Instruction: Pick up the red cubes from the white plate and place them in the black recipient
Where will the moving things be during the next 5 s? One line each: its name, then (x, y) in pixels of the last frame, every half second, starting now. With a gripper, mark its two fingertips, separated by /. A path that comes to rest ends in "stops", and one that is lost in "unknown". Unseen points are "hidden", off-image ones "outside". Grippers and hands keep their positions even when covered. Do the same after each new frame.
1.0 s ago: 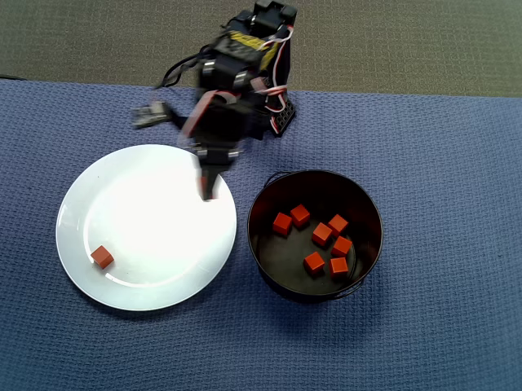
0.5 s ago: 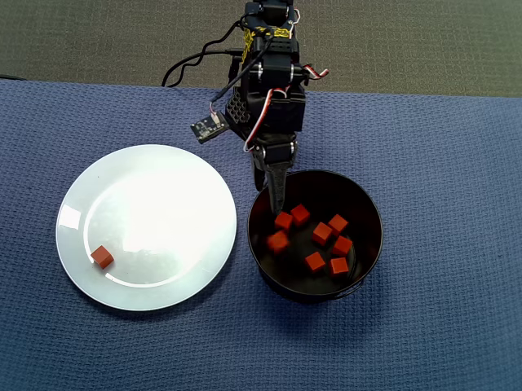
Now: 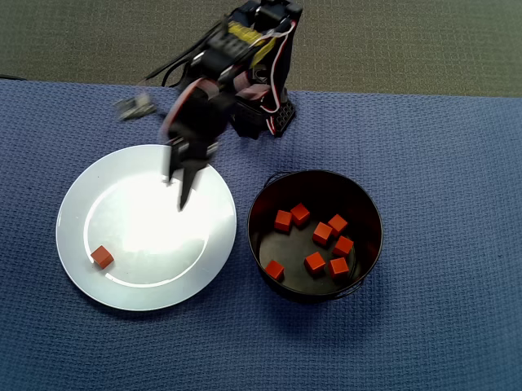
red cube: (102, 257) (102, 257) (102, 257) (102, 257) (101, 254) (99, 242) (115, 221) (216, 214) (312, 265) (318, 270) (312, 266)
red cube: (315, 262) (315, 262) (315, 262) (315, 262) (315, 262) (315, 262) (315, 262) (315, 262) (315, 256) (312, 247) (310, 244)
gripper: (165, 193)/(172, 208) (120, 232)/(129, 247) (117, 248)/(126, 261) (106, 249)/(116, 262) (93, 251)/(100, 263) (93, 250)/(94, 252) (105, 234)/(105, 236) (205, 214)/(205, 215) (297, 218)/(304, 232) (250, 201)/(248, 209) (250, 189)/(249, 193)

